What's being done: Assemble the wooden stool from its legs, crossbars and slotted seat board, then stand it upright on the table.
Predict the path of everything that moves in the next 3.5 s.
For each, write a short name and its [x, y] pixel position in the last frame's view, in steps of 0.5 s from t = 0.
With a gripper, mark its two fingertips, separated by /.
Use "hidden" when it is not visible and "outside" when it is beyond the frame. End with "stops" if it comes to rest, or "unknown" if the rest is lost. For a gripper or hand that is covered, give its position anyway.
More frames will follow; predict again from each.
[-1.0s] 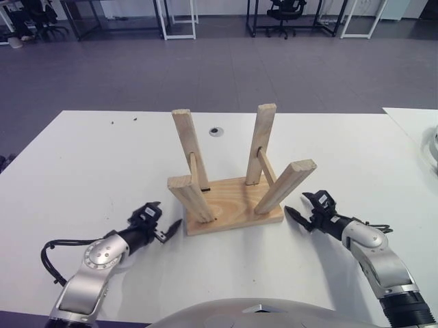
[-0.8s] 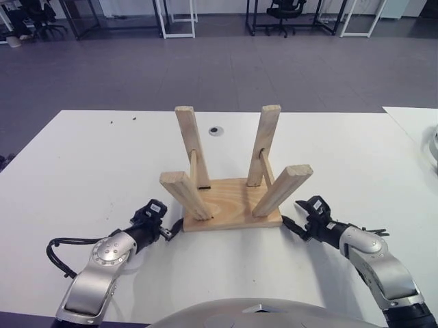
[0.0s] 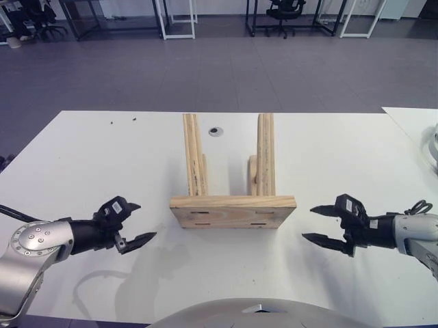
wooden stool: [231, 183] [231, 178] [231, 174] [226, 170] [223, 171] [221, 179] [220, 187] [220, 187]
left gripper: [141, 206]/[157, 233] [164, 200]/[175, 221] [186, 193]/[192, 209] [169, 157]/[174, 157] [145, 135]/[155, 128] [112, 135]/[134, 133] [78, 135]/[114, 138] [104, 133]/[137, 138]
right gripper: [309, 210]/[302, 234] [294, 201]/[287, 221] [279, 192]/[273, 208] [289, 163]/[285, 165] [306, 145]/[298, 140] [330, 143]/[310, 141] [355, 140]/[322, 141] [364, 133]/[328, 135]

